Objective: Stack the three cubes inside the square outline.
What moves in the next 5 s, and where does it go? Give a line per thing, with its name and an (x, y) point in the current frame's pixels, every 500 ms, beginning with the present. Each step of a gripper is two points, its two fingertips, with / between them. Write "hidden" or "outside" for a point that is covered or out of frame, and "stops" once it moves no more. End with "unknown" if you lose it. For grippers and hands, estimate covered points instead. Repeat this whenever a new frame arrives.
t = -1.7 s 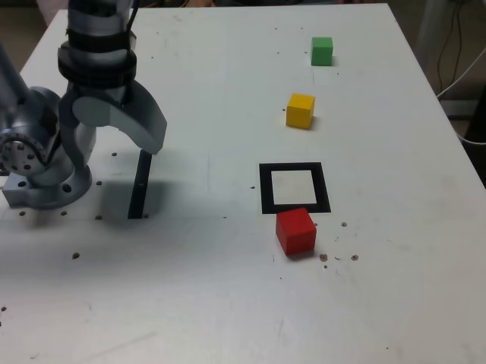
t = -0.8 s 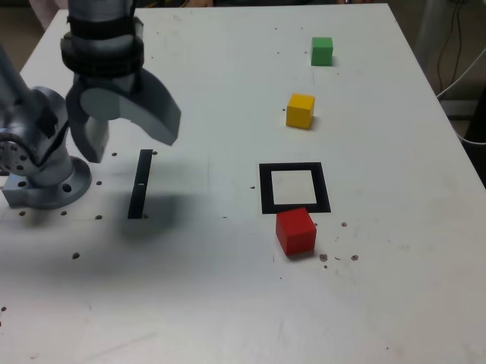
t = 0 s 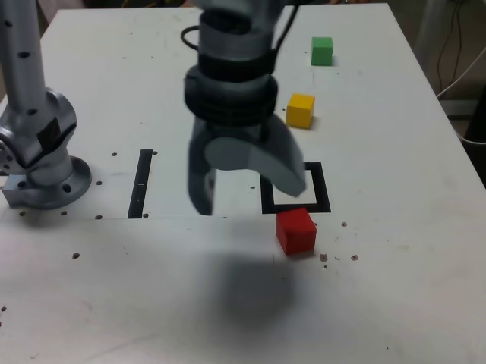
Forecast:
red cube: (295, 231) (295, 231) (294, 231) (293, 231) (290, 228) (286, 195) (287, 176) (293, 180) (294, 183) stops
gripper: (295, 208)/(213, 199) (327, 231)/(256, 225) (311, 241)/(258, 239) (315, 240)/(272, 239) (294, 238)/(276, 238) (290, 194)/(274, 193) (290, 181)/(274, 179) (313, 192)/(283, 188) (342, 198)/(276, 189) (329, 154)/(261, 149) (340, 95)/(275, 88)

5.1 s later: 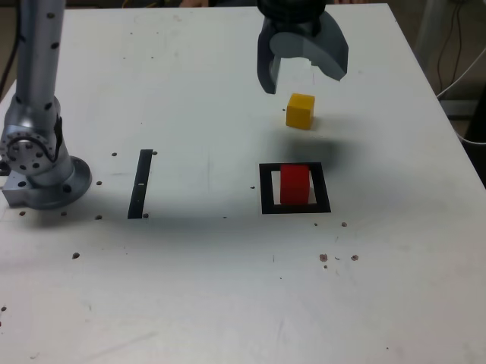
yellow cube: (300, 111) (300, 111) (300, 111) (299, 111) (292, 110) (292, 110) (284, 134) (285, 154) (292, 160) (294, 164) (296, 166)
gripper: (342, 91)/(279, 82) (333, 117)/(276, 101) (316, 124)/(281, 114) (304, 120)/(285, 115) (298, 118)/(285, 114) (292, 110)/(280, 106) (288, 147)/(273, 144) (286, 163)/(271, 161) (296, 169)/(281, 167) (317, 176)/(284, 172) (344, 179)/(278, 170)

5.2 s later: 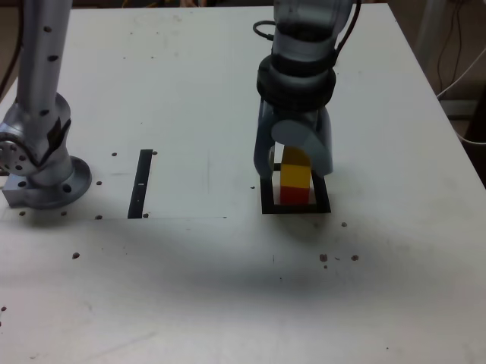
green cube: hidden (322, 52) (322, 52) (324, 51) (333, 45) (342, 40) (344, 40) (342, 40) (341, 39) (338, 42) (308, 58)
gripper: (342, 175)/(272, 165) (332, 103)/(266, 97) (330, 57)/(275, 51) (353, 63)/(304, 60) (379, 35)/(331, 39) (362, 42)/(331, 44) (350, 44)/(339, 45) (349, 49)/(339, 50) (348, 48)/(339, 49) (347, 34)/(335, 34) (333, 74)/(318, 71)

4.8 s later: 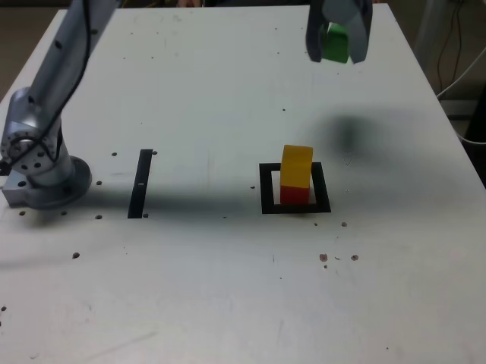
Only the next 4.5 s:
green cube: (336, 43) (266, 81) (238, 109) (277, 131) (284, 136) (291, 141) (297, 143) (301, 144) stops
gripper: (343, 58)/(328, 56) (302, 110)/(284, 109) (247, 129)/(230, 128) (288, 149)/(271, 148) (298, 151)/(280, 150) (306, 160)/(288, 159) (355, 162)/(284, 157) (350, 149)/(271, 144) (250, 125)/(175, 116) (179, 177)/(113, 162)

